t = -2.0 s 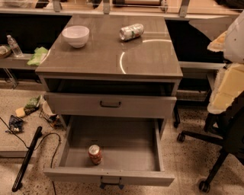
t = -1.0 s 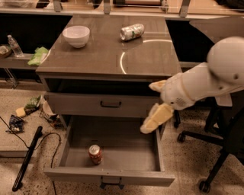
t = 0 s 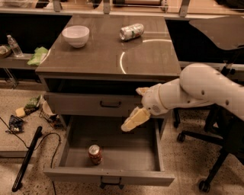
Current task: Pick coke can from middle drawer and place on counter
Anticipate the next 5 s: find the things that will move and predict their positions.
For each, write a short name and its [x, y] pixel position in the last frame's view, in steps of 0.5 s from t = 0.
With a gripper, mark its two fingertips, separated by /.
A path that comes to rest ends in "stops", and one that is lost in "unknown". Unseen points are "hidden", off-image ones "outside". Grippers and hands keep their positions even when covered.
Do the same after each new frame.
red coke can: [95, 155] [95, 155] [95, 155] [95, 155] [95, 155] [95, 155] [95, 155] [95, 153] [95, 150] [104, 150] [115, 145]
robot gripper with yellow fingers: [124, 129]/[137, 90] [115, 142]/[132, 107] [108, 153]/[125, 122] [100, 155]/[116, 123] [91, 157]/[108, 124] [92, 161]/[108, 129] [91, 161]/[105, 134] [90, 159]/[101, 139] [89, 155]/[97, 142] [98, 156]/[106, 141] [107, 151]/[117, 137]

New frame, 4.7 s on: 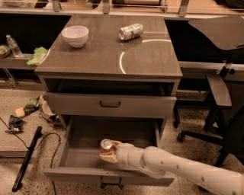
red coke can: [108, 150] [119, 143] [130, 131] [128, 132] [132, 124] [137, 105] [140, 75] [135, 50] [134, 42] [142, 36] [148, 32]
robot gripper with yellow fingers: [101, 156]/[109, 141] [111, 148]/[121, 134] [122, 135]/[133, 121] [120, 137]/[131, 123] [122, 129]/[135, 114] [126, 111]/[141, 94] [128, 83]/[145, 64] [124, 59]/[141, 38] [124, 51]/[140, 30] [131, 41]/[147, 26] [138, 35]/[153, 24]

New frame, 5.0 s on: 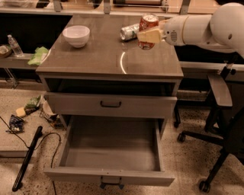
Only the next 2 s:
red coke can: [148, 32] [145, 36] [143, 40] [141, 43] [141, 43]
robot gripper with yellow fingers: [138, 35]/[153, 24] [136, 39]/[150, 28] [134, 43]/[146, 32] [132, 47]/[144, 34] [130, 51]/[145, 33]

